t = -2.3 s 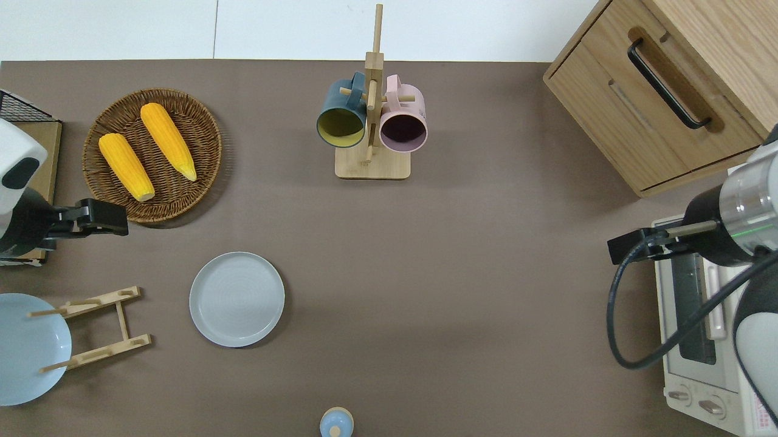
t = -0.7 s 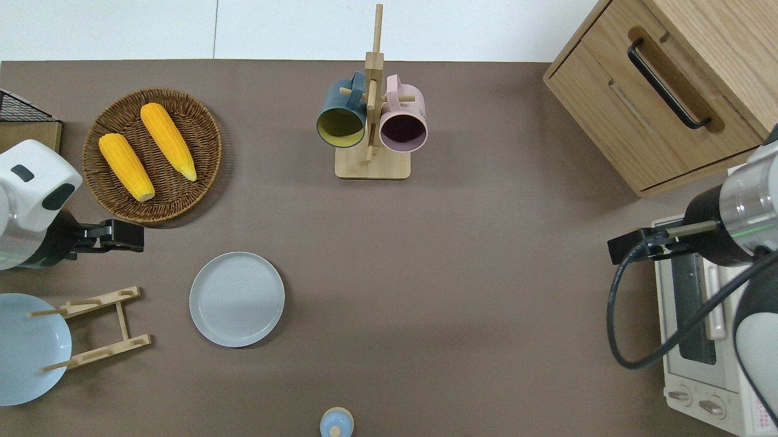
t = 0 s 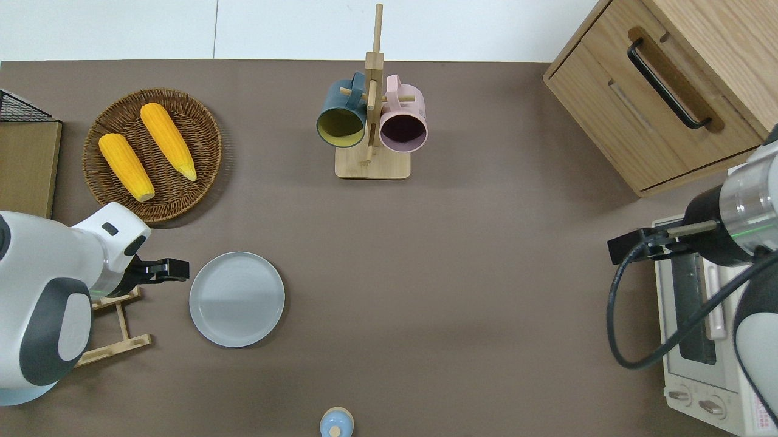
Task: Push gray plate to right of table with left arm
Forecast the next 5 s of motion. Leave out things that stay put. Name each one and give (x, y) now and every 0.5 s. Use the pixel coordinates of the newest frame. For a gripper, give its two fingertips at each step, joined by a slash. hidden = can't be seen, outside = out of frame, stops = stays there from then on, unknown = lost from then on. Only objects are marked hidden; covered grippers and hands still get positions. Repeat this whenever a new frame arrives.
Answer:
gray plate: (237, 299) (237, 297) (236, 296) (236, 293) (237, 288) (241, 283) (254, 282) (276, 281) (312, 280) (349, 279) (382, 279)
left gripper: (188, 267)/(188, 274) (195, 269)/(195, 276) (202, 272)/(202, 278) (207, 273)/(207, 279) (208, 273)/(208, 280) (209, 274)/(209, 280) (224, 274)/(224, 280) (247, 274)/(248, 280) (287, 274)/(288, 280) (327, 273)/(329, 280) (363, 274)/(366, 280)

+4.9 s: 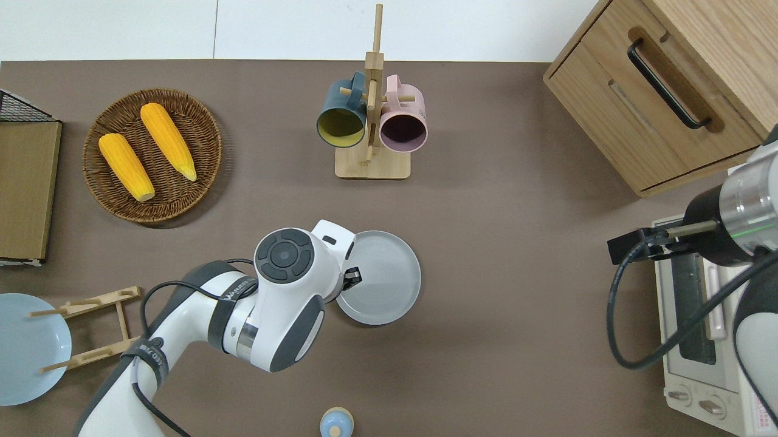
gray plate: (376, 278) (399, 281) (422, 283) (453, 287) (472, 291) (483, 292) stops
left gripper: (356, 273)/(359, 279) (382, 277)/(384, 283) (408, 280)/(410, 286) (440, 285)/(443, 291) (460, 290)/(462, 296) (471, 291)/(473, 297) (475, 290)/(477, 296) (478, 288)/(480, 294) (484, 285)/(486, 291) (450, 273)/(453, 280) (393, 262)/(396, 271)

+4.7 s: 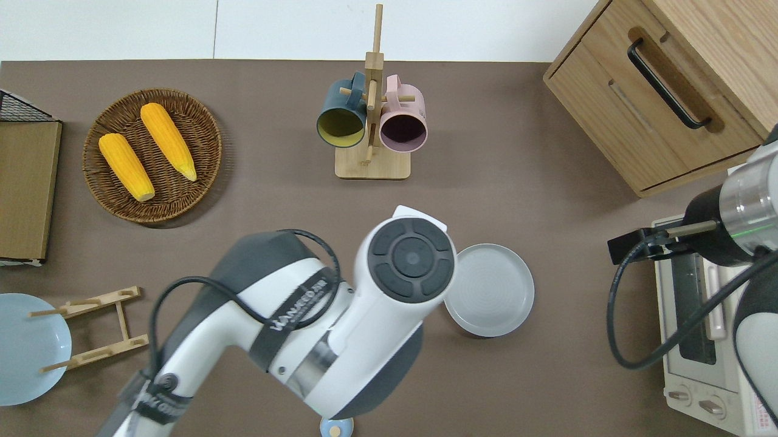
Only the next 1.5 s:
left gripper: (429, 267)/(433, 274) (374, 259)/(378, 269) (269, 245)/(271, 256) (167, 232)/(167, 243)

